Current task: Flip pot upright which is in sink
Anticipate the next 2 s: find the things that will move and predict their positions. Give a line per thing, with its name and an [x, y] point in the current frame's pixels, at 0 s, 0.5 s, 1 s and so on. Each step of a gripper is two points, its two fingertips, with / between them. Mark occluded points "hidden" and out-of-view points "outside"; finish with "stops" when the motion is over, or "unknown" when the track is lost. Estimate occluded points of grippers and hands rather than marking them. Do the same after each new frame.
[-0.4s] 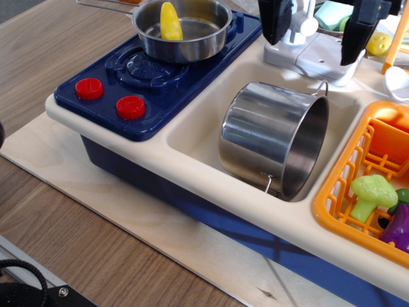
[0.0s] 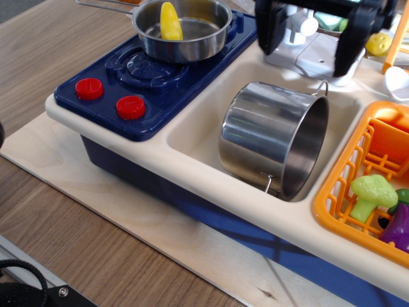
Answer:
steel pot: [274, 138] [274, 138] [274, 138] [267, 132] [284, 141]
black robot gripper: [267, 54]/[338, 76] [265, 77]/[321, 113] [263, 100]/[304, 149] [243, 94]/[271, 124] [228, 111]/[246, 122]

